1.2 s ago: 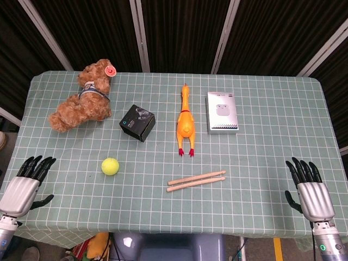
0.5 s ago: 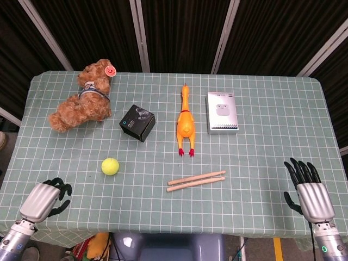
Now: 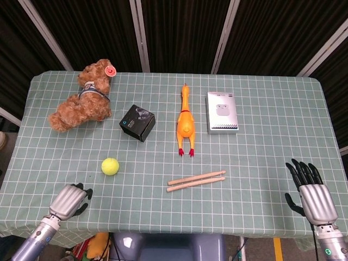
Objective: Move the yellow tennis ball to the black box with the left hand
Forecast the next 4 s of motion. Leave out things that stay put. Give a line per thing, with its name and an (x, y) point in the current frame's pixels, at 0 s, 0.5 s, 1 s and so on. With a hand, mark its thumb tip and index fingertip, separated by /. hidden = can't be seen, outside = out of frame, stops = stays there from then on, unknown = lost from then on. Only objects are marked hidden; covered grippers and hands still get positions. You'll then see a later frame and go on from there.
yellow tennis ball: (110, 166) (110, 166) (111, 165) (115, 159) (121, 153) (127, 146) (132, 139) hidden hidden
left robot hand: (87, 204)/(89, 198) (102, 197)/(104, 191) (108, 191)/(114, 181) (113, 185)/(118, 175) (117, 178)/(124, 167) (122, 170)/(129, 159) (128, 163)/(135, 151) (131, 159)/(139, 140) (129, 160)/(140, 135)
right robot hand: (287, 194)/(287, 163) (289, 192)/(290, 161) (291, 190)/(293, 159) (292, 189)/(294, 158) (293, 188)/(296, 158) (295, 187)/(297, 157) (296, 187)/(299, 156) (299, 187)/(302, 157) (300, 188)/(303, 157)

